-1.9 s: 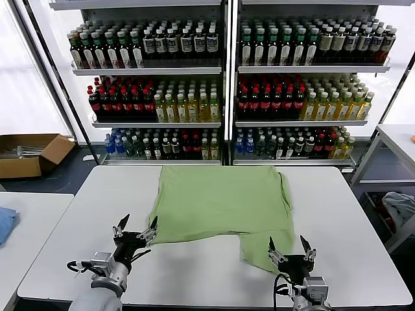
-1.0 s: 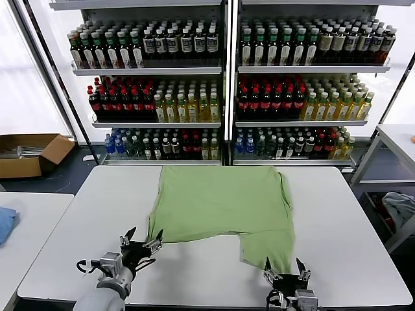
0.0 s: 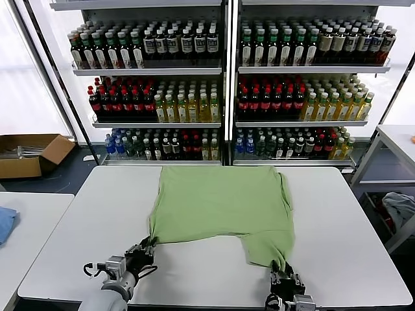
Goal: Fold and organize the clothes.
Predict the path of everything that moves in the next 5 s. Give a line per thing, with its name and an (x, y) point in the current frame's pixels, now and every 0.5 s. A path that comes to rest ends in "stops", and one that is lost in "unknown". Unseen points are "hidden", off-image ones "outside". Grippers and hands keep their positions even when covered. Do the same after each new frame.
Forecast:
green polo shirt: (226, 207) (226, 208) (224, 199) (222, 192) (222, 188) (222, 188) (222, 189) (222, 189) (222, 189) (222, 195) (222, 213)
robot's left gripper: (152, 242) (153, 236) (152, 211) (156, 189) (162, 181) (160, 183) (158, 194) (158, 200) (160, 208) (154, 209) (144, 234)
robot's right gripper: (279, 271) (280, 254) (283, 217) (281, 187) (275, 180) (278, 184) (289, 198) (289, 210) (287, 216) (287, 217) (295, 251)

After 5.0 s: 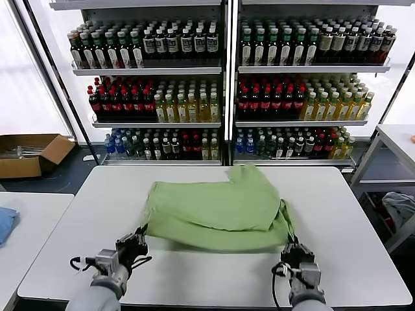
green polo shirt: (222, 213) (224, 233) (224, 235) (224, 235) (224, 235) (224, 235) (224, 235) (224, 236) (224, 236) (224, 235) (223, 242)
robot's left gripper: (144, 234) (143, 261) (138, 235) (147, 204) (150, 194) (152, 195) (155, 198) (159, 204) (161, 199) (160, 194) (153, 208)
robot's right gripper: (295, 251) (304, 272) (321, 234) (287, 189) (269, 172) (261, 175) (259, 182) (261, 191) (263, 185) (269, 172) (279, 194)

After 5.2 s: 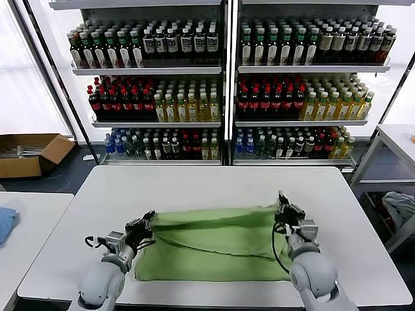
green polo shirt: (222, 245) (222, 251) (222, 252) (222, 253) (222, 253) (222, 253) (212, 252) (160, 248) (117, 242) (141, 242) (146, 243)
robot's left gripper: (152, 215) (155, 229) (155, 230) (148, 224) (145, 237) (147, 244) (144, 242) (72, 226) (57, 213) (129, 219) (164, 222)
robot's right gripper: (285, 208) (290, 236) (290, 244) (296, 227) (297, 213) (296, 210) (298, 204) (295, 202) (299, 201) (303, 208) (301, 216)

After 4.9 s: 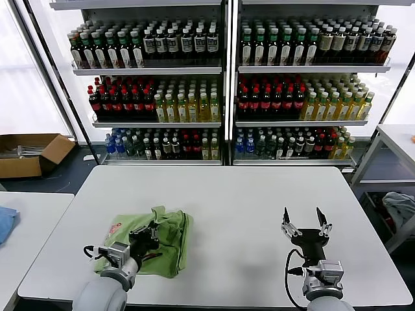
green polo shirt: (146, 243) (148, 244) (150, 244) (150, 244) (150, 244) (150, 244) (149, 243) (148, 242) (98, 231) (75, 224) (134, 229)
robot's left gripper: (159, 221) (176, 223) (200, 232) (178, 214) (123, 216) (119, 230) (123, 238) (121, 235) (64, 216) (53, 204) (162, 221)
robot's right gripper: (302, 215) (300, 219) (300, 218) (294, 214) (287, 206) (286, 207) (283, 207) (284, 205) (285, 203) (290, 206) (294, 217)

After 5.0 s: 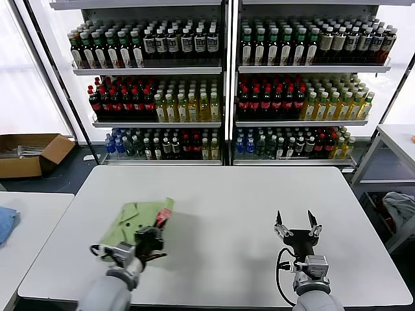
green polo shirt: (134, 229) (172, 225) (187, 232) (187, 232) (187, 231) (197, 229) (215, 226) (232, 223) stops
robot's left gripper: (162, 221) (198, 212) (198, 202) (155, 202) (142, 206) (139, 207) (143, 208) (146, 212) (143, 213) (135, 206) (131, 204)
robot's right gripper: (294, 217) (288, 220) (271, 221) (228, 233) (217, 240) (227, 238) (259, 223) (262, 211) (252, 221) (278, 206) (308, 207)

